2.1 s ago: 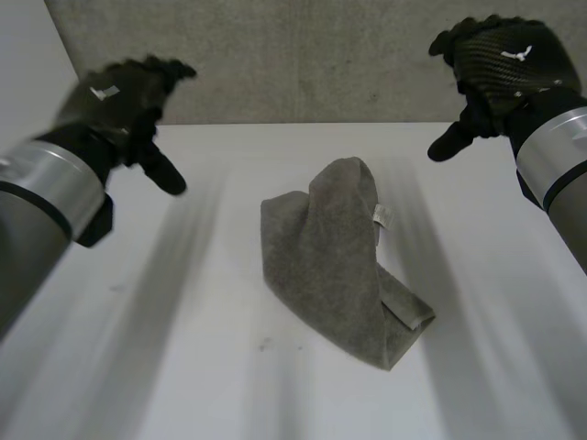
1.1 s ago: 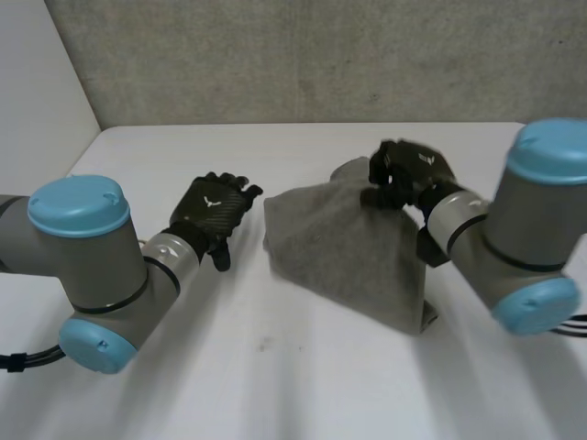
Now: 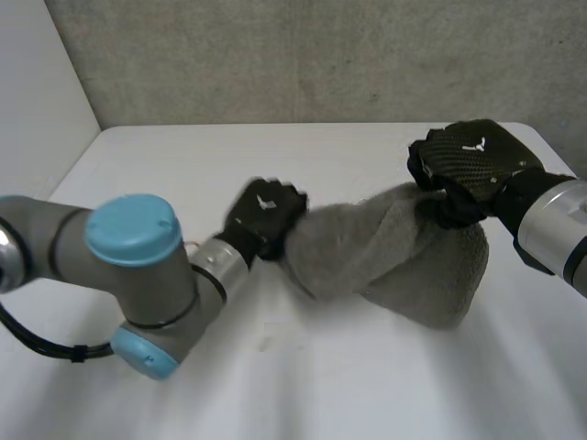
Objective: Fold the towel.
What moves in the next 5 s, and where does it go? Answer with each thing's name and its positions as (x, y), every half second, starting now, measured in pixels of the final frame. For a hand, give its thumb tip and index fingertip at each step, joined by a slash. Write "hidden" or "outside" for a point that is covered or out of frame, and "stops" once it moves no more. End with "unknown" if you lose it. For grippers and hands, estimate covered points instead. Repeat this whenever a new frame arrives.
gray towel: (393, 254) (312, 219) (304, 273) (300, 280) (300, 280) (300, 278) (288, 265) (248, 269) (261, 291) (290, 305) (299, 298)
left robot hand: (284, 252)/(304, 205) (202, 185)/(218, 148) (227, 246)/(242, 202) (192, 245)/(212, 161) (178, 279)/(195, 215) (205, 283)/(216, 241) (196, 225)/(212, 197) (175, 159)/(199, 131) (178, 175)/(198, 151) (182, 202)/(196, 182) (178, 208)/(190, 187)
right robot hand: (420, 209)/(422, 185) (408, 165)/(413, 147) (386, 196)/(384, 168) (393, 222)/(378, 146) (380, 287)/(357, 211) (434, 293)/(408, 222) (406, 259)/(376, 192) (312, 256)/(290, 211) (327, 285)/(307, 234) (374, 302)/(348, 232) (387, 281)/(365, 220)

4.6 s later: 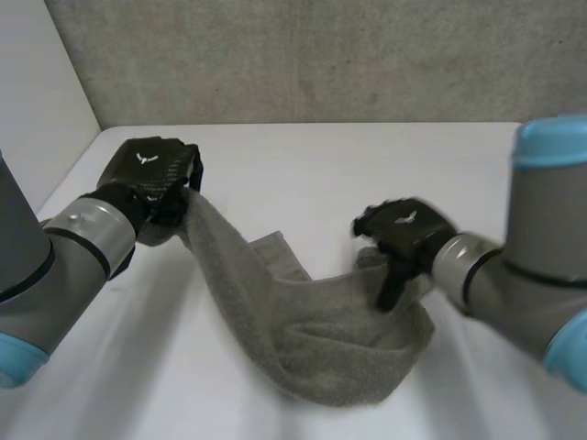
gray towel: (295, 308) (300, 295) (304, 282) (304, 253) (286, 160) (287, 198) (288, 220) (290, 223) (293, 230) stops
left robot hand: (182, 207)/(195, 188) (177, 208)/(189, 187) (172, 209)/(182, 187) (163, 205)/(172, 181) (138, 180)/(149, 153) (145, 227)/(157, 201) (150, 256)/(162, 231) (151, 275)/(166, 246) (145, 308)/(165, 269) (127, 309)/(146, 268) (119, 277)/(130, 254)
right robot hand: (383, 305)/(356, 231) (388, 275)/(367, 217) (393, 244)/(379, 203) (399, 212)/(390, 184) (410, 170)/(400, 142) (416, 231)/(411, 202) (419, 262)/(419, 237) (436, 251)/(437, 234) (465, 248)/(463, 231) (473, 247)/(470, 229) (480, 228)/(477, 210)

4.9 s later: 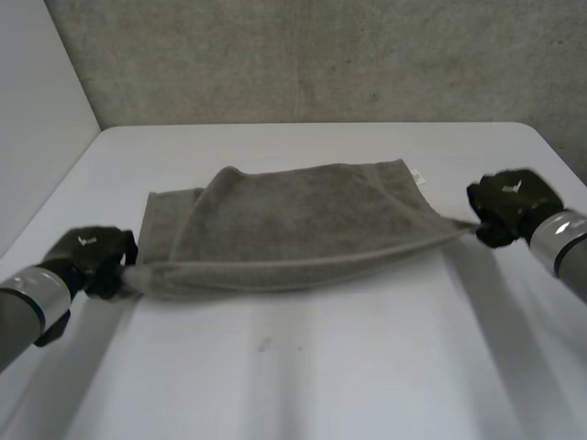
gray towel: (293, 230) (304, 250) (305, 217) (279, 112) (298, 226) (305, 254) (305, 257) (303, 257) (302, 257) (328, 260) (355, 264)
left robot hand: (119, 288)/(130, 264) (117, 235)/(131, 212) (101, 156)/(116, 134) (88, 111)/(99, 89) (109, 259)/(126, 235) (114, 271)/(134, 245) (142, 243)/(161, 211) (138, 250)/(160, 191) (134, 258)/(160, 171) (135, 260)/(160, 174) (135, 263)/(161, 177)
right robot hand: (481, 235)/(479, 217) (480, 200)/(470, 181) (486, 133)/(473, 118) (477, 95)/(468, 84) (490, 260)/(468, 234) (498, 262)/(475, 236) (463, 227)/(446, 200) (474, 256)/(458, 217) (485, 286)/(471, 234) (485, 242)/(472, 199) (484, 197)/(473, 165)

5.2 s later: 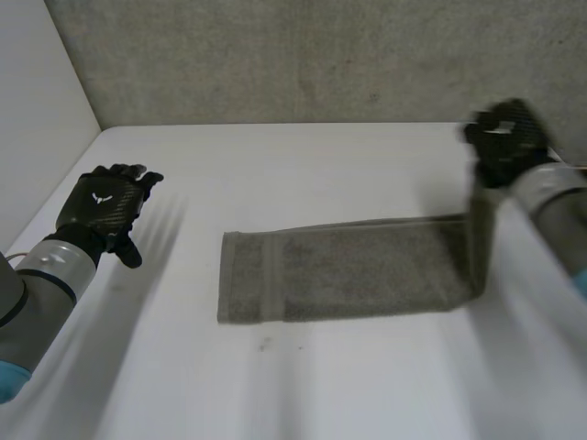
gray towel: (365, 266) (316, 270) (316, 270) (298, 269) (287, 274) (276, 280) (267, 285) (266, 283) (266, 283) (328, 278) (326, 322)
left robot hand: (136, 264)/(161, 178) (156, 262)/(187, 175) (242, 293)/(267, 210) (239, 317)/(268, 226) (235, 323)/(261, 238) (230, 329)/(254, 249) (223, 307)/(245, 225) (187, 202)/(203, 94) (152, 161)/(157, 38) (157, 144)/(163, 15) (154, 131)/(154, 2)
right robot hand: (484, 180)/(473, 151) (261, 308)/(225, 262) (420, 317)/(403, 266) (386, 225)/(371, 187) (360, 255)/(345, 208) (334, 286)/(318, 230) (318, 286)/(302, 216) (380, 183)/(374, 90) (442, 149)/(447, 49) (437, 157)/(441, 58) (437, 154)/(441, 53)
human hand: outside outside outside outside outside outside outside outside outside (378, 252)/(371, 257) (384, 216)/(375, 216)

